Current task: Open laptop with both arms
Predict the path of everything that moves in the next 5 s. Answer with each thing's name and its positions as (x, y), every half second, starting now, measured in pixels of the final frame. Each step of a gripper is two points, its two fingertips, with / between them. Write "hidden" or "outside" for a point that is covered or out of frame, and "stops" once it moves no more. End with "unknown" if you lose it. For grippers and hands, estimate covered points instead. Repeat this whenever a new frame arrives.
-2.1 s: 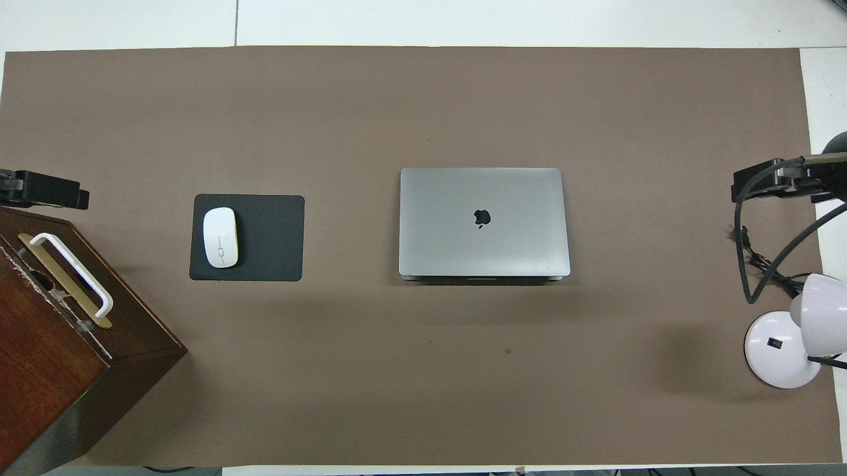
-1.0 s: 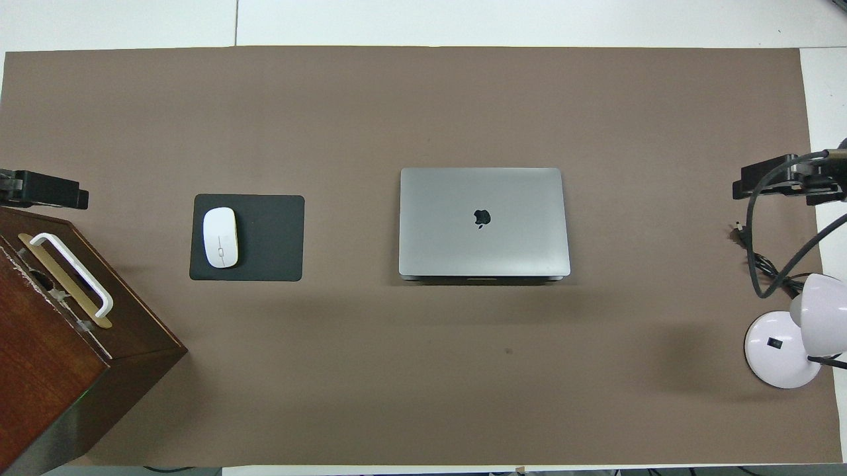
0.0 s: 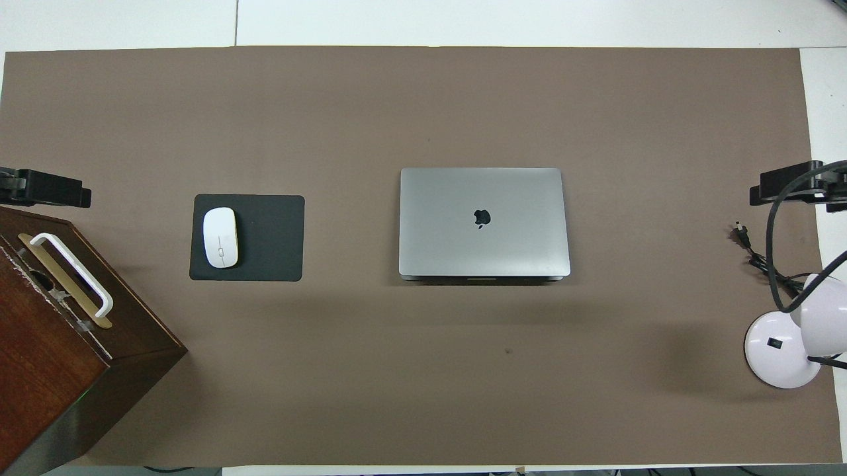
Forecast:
robot's left gripper: (82, 197)/(6, 194) (82, 198)/(12, 195) (53, 197)/(40, 197) (61, 195)/(61, 195) (140, 222)/(139, 222) (225, 244)/(225, 244) (287, 258)/(287, 258) (349, 270)/(348, 269) (381, 283)/(380, 283) (390, 268)/(390, 268) (399, 256)/(399, 256)
robot's right gripper: (830, 203)/(757, 197) (812, 204)/(741, 194) (709, 207)/(653, 193) (624, 233)/(587, 205) (557, 257)/(530, 220) (533, 260)/(511, 223) (535, 260)/(513, 223) (545, 256)/(523, 220) (549, 245)/(524, 211) (542, 256)/(517, 222) (530, 279)/(502, 246)

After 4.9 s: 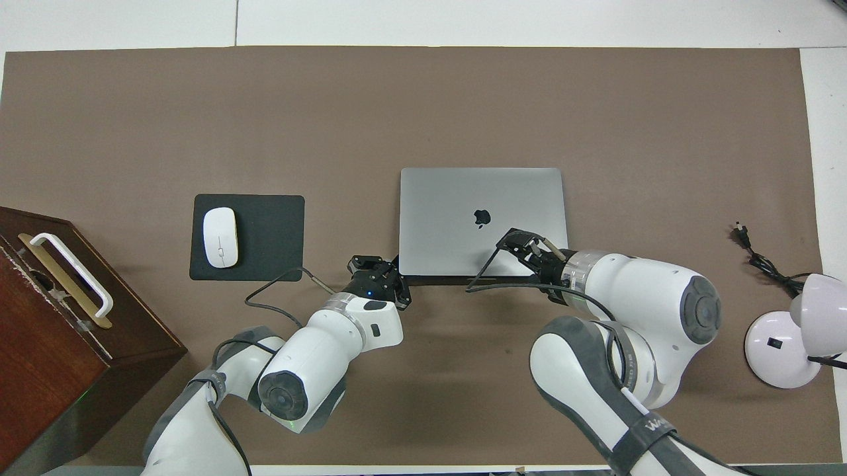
robot's right gripper: (531, 276)/(504, 243) (525, 288)/(497, 255) (529, 280)/(502, 247) (506, 280)/(483, 246) (500, 271)/(480, 235) (481, 267)/(464, 230) (476, 259)/(458, 224) (468, 248)/(451, 213) (464, 237)/(450, 200) (459, 207)/(447, 167) (466, 166)/(460, 121)

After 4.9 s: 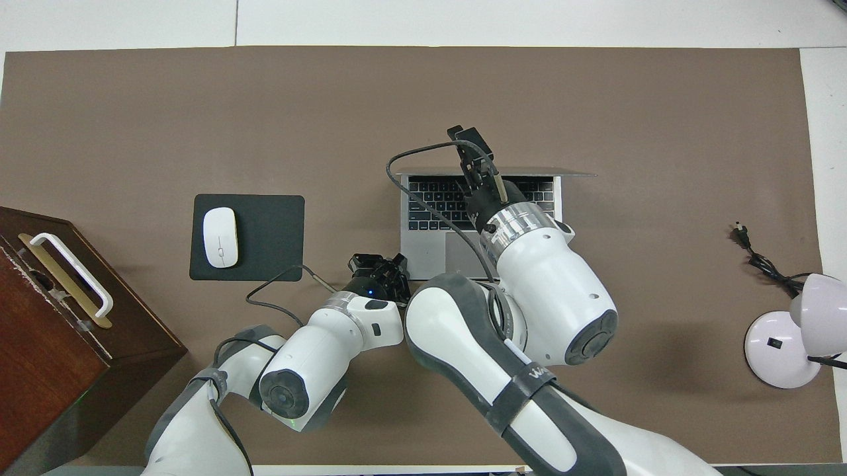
silver laptop: (484, 222) (487, 207) stops
robot's left gripper: (400, 256)/(399, 255) (400, 256)/(399, 255) (400, 256)/(399, 255) (400, 256)/(400, 255) (400, 255)/(399, 255) (402, 253)/(402, 253) (397, 258)/(397, 258) (384, 262)/(384, 262) (358, 258)/(358, 258) (307, 233)/(307, 233) (232, 224)/(220, 220)
robot's right gripper: (463, 177)/(455, 133) (475, 147)/(471, 100) (479, 133)/(477, 84) (454, 80)/(460, 20) outside outside outside (741, 155)/(671, 144) (770, 222)/(700, 214) (802, 213)/(732, 215) (817, 189)/(741, 193)

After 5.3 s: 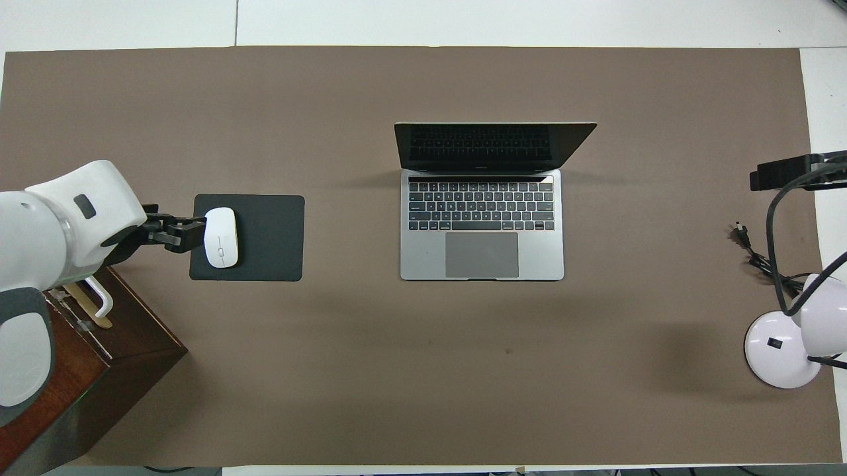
robot's left gripper: (197, 221)/(151, 210) (131, 215)/(62, 207) (87, 195)/(11, 188) (100, 199)/(28, 192) (106, 197)/(35, 193) (112, 184)/(41, 186) stops
robot's right gripper: (835, 177)/(757, 181) outside/(783, 165) outside/(778, 148) (811, 145)/(734, 152) (824, 154)/(750, 155) (834, 162)/(760, 161) (825, 174)/(752, 174) stops

